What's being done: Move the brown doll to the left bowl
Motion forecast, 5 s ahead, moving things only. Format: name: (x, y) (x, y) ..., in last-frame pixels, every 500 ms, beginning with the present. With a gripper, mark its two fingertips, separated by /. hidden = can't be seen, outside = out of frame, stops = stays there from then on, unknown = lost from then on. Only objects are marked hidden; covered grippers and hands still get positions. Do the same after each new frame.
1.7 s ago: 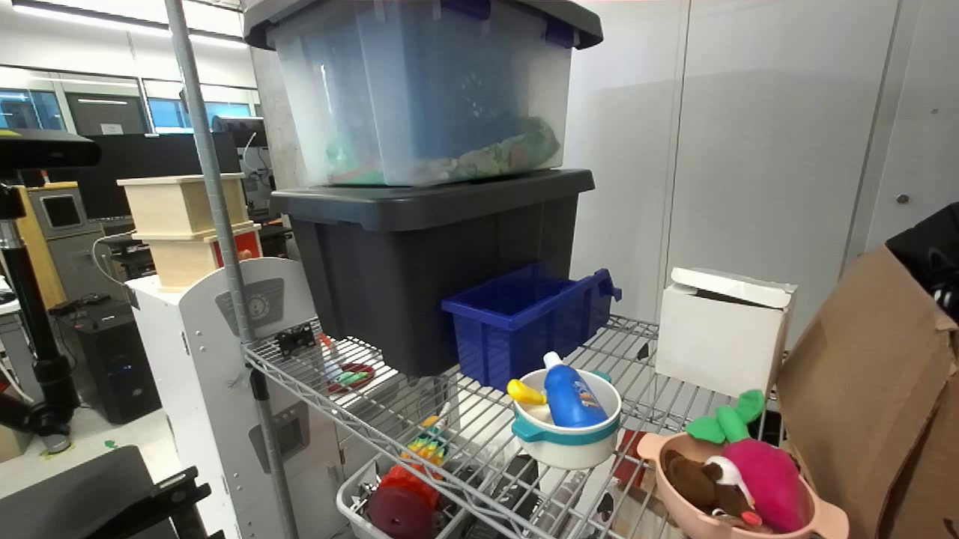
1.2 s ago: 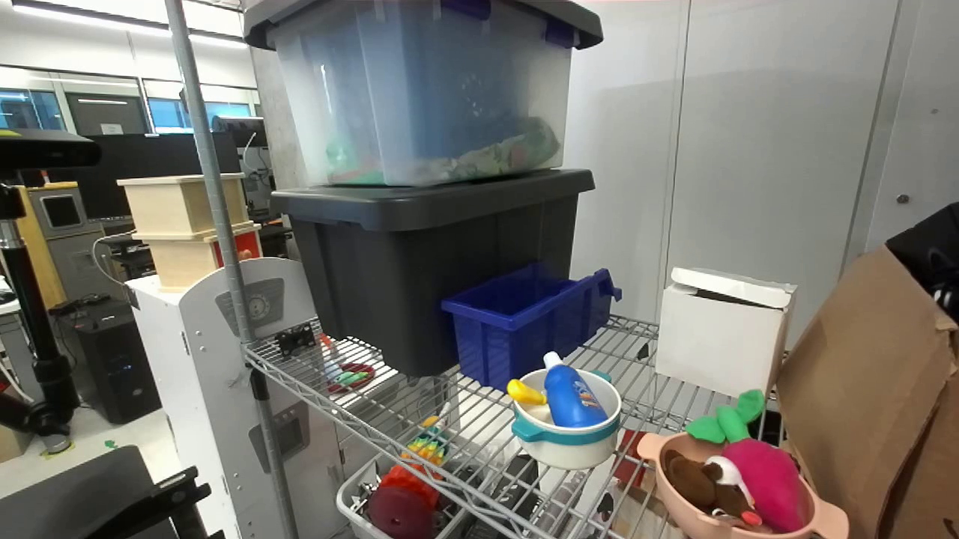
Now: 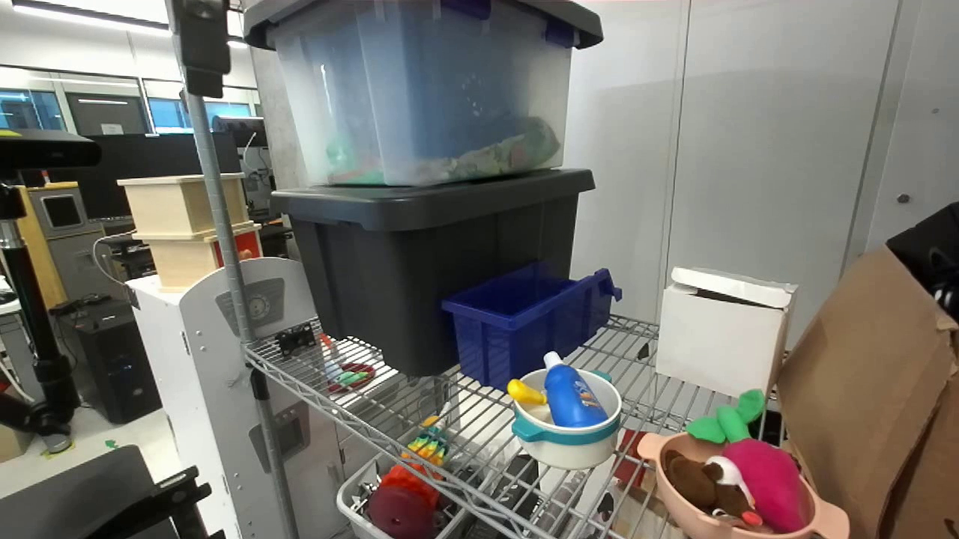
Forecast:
gripper: (207, 68)/(206, 94) outside/(266, 45) outside/(267, 41) outside/(280, 46) (448, 153)/(387, 160) (554, 336)/(484, 309) (588, 365)/(516, 336) (614, 372)/(537, 345) (676, 427)/(591, 391) (730, 464)/(642, 420) (778, 486)/(689, 437)

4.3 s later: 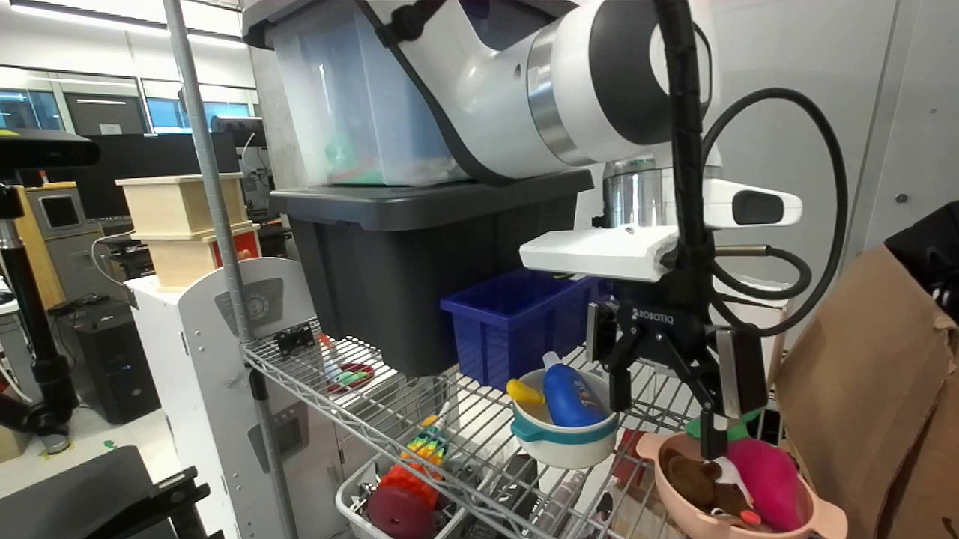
brown plush doll: (710, 487) (710, 487) (710, 485) (712, 472) (714, 459) (716, 439) (722, 386) (701, 380) (629, 361) (610, 359) (590, 356)
magenta plush radish with green leaves: (754, 464) (754, 464) (754, 463) (753, 453) (753, 443) (751, 438) (745, 448) stops
gripper: (711, 454)/(624, 412) (774, 481)/(683, 432) (760, 496)/(696, 458) (724, 495)/(709, 485) (711, 480)/(706, 477) (722, 422)/(716, 420) (728, 377)/(723, 375) (707, 372)/(702, 370) (635, 352)/(630, 350) (603, 348)/(599, 347) (597, 349)/(592, 347)

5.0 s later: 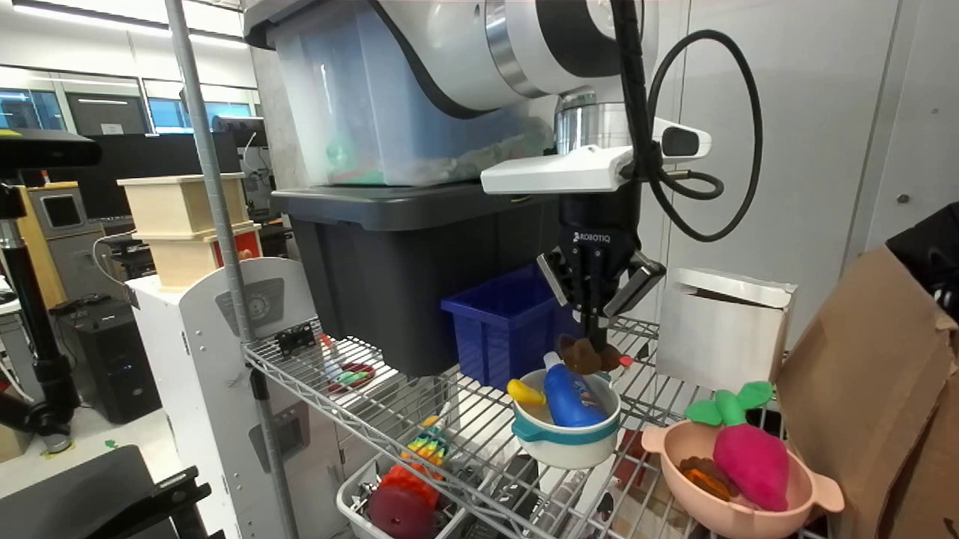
brown plush doll: (590, 356) (574, 352) (560, 348) (553, 347) hidden hidden hidden hidden hidden hidden hidden
gripper: (597, 349)/(592, 347) (590, 348)/(585, 347) (562, 339)/(558, 337) (569, 340)/(547, 333) (596, 336)/(536, 320) (608, 333)/(538, 315) (625, 344)/(551, 323) (659, 363)/(578, 338) (696, 396)/(605, 362) (696, 396)/(603, 361) (683, 409)/(591, 370)

